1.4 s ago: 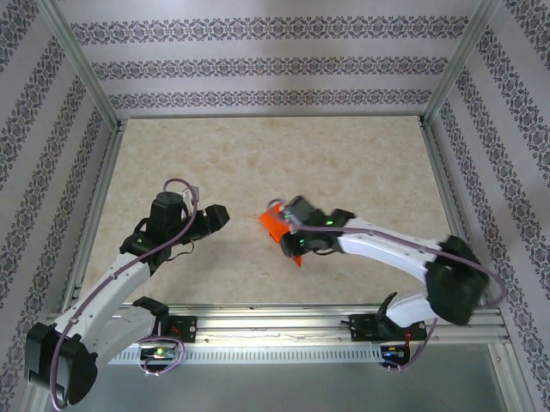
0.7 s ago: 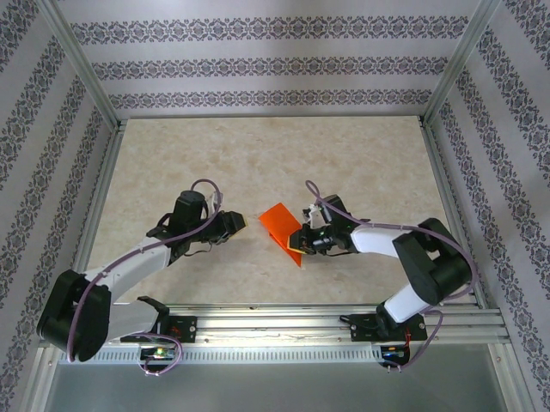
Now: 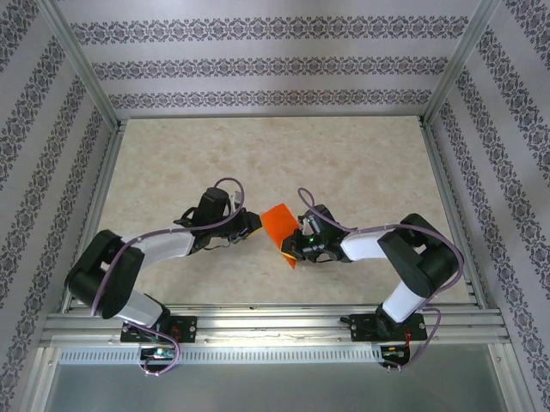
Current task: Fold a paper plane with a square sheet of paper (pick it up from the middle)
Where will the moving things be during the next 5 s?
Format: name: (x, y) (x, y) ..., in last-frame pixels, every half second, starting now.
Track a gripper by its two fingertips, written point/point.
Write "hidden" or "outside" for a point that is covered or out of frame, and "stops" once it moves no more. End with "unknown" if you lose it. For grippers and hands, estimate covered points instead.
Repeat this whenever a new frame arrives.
orange folded paper: (283, 233) (285, 235) (287, 237) (289, 239) (291, 243) (291, 244) (293, 243) (298, 240) stops
robot's left gripper: (261, 227)/(264, 225) (280, 225)/(280, 224) (276, 232)/(276, 231) (278, 234)/(279, 234) (282, 237)/(283, 236) (284, 237)/(284, 237) (281, 234)/(285, 232) (285, 242)/(293, 245) (286, 251)/(297, 260) (287, 252)/(300, 265) (287, 254)/(294, 261)
robot's right gripper: (281, 251)/(282, 251) (281, 252)/(283, 253) (291, 235)/(299, 238) (321, 218)/(342, 227) (308, 232)/(315, 238) (300, 234)/(304, 238) (300, 236)/(300, 236) (306, 236)/(306, 236) (309, 229)/(309, 229) stops

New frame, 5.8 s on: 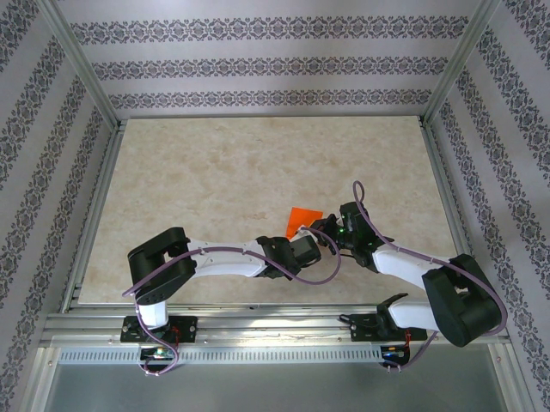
orange folded paper: (300, 235) (302, 236) (304, 237) (306, 238) (308, 237) (311, 237) (311, 236) (309, 236) (307, 235) (304, 233) (302, 232)
robot's left gripper: (287, 253)/(291, 257) (289, 254)/(289, 255) (288, 259)/(289, 259) (295, 257)/(296, 258) (302, 258)/(302, 258) (306, 258)/(306, 258) (308, 257)/(308, 257) (308, 256)/(308, 256) (306, 254)/(306, 254) (303, 253)/(304, 253) (301, 251)/(301, 251)
robot's right gripper: (308, 229)/(308, 229) (311, 225)/(314, 230) (334, 219)/(342, 228) (326, 229)/(334, 237) (317, 239)/(320, 242) (316, 240)/(318, 241) (314, 238)/(315, 238) (310, 232)/(310, 233) (309, 229)/(309, 229) (307, 233)/(307, 233) (305, 231)/(305, 231)

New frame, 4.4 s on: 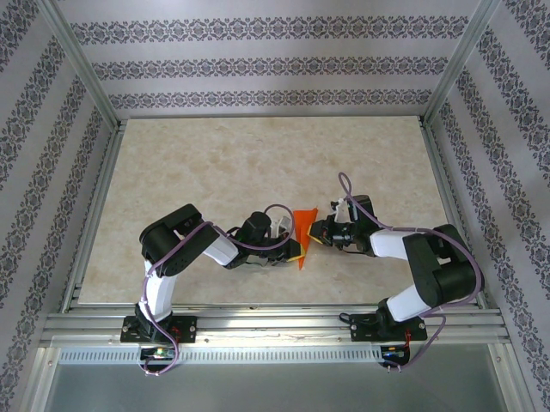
robot's left gripper: (303, 253)/(304, 253) (301, 252)/(302, 252) (301, 251)/(301, 250) (301, 250)/(301, 250) (300, 250)/(300, 250) (296, 253)/(301, 251) (296, 255)/(297, 254) (296, 256)/(298, 256) (297, 260)/(298, 259) (294, 263)/(297, 262) (303, 245)/(304, 245)

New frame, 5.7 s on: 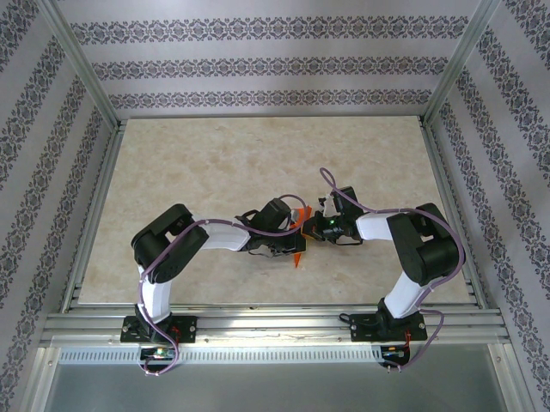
orange folded paper: (299, 231) (297, 230) (291, 243) (292, 244) stops
robot's left gripper: (305, 249)/(305, 249) (302, 252)/(303, 252) (293, 265)/(293, 264) (292, 268)/(292, 268) (291, 269)/(291, 269) (290, 271)/(290, 271) (288, 271)/(289, 271) (288, 271)/(288, 271) (288, 271)/(288, 271) (286, 276)/(286, 276) (285, 284)/(286, 284)
robot's right gripper: (301, 232)/(301, 232) (301, 232)/(301, 232) (302, 223)/(303, 224) (298, 249)/(298, 249) (297, 244)/(297, 244) (301, 235)/(302, 235) (307, 226)/(307, 227) (309, 211)/(309, 211) (294, 241)/(295, 241) stops

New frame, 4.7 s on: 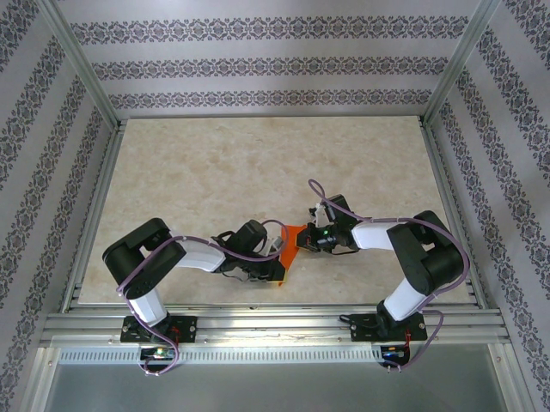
robot's left gripper: (285, 280)/(286, 280) (282, 289)/(283, 289) (292, 259)/(292, 259) (289, 275)/(290, 275) (284, 287)/(284, 287) (293, 246)/(294, 246) (296, 244)/(297, 244) (289, 252)/(290, 252) (288, 254)/(288, 254) stops
robot's right gripper: (295, 244)/(295, 244) (295, 244)/(295, 244) (295, 244)/(295, 244) (295, 244)/(296, 244) (295, 244)/(296, 244) (295, 244)/(296, 244) (296, 244)/(296, 244) (296, 244)/(296, 244) (306, 228)/(306, 228) (295, 241)/(296, 241) (309, 228)/(309, 228)

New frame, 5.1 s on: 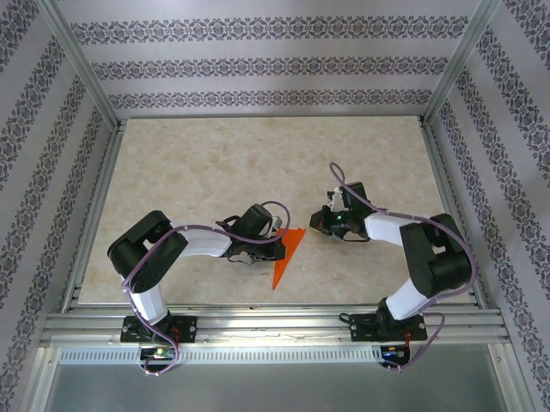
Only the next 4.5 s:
robot's left gripper: (284, 256)/(285, 256) (283, 257)/(284, 257) (294, 250)/(294, 250) (289, 265)/(289, 265) (277, 277)/(278, 277) (267, 255)/(270, 255) (262, 252)/(265, 251) (269, 256)/(272, 255) (273, 253)/(276, 252) (273, 255)/(278, 253)
robot's right gripper: (309, 225)/(309, 225) (298, 239)/(299, 239) (298, 238)/(298, 238) (298, 238)/(298, 238) (298, 238)/(298, 238) (298, 237)/(298, 237) (299, 233)/(299, 233) (302, 240)/(302, 241) stops

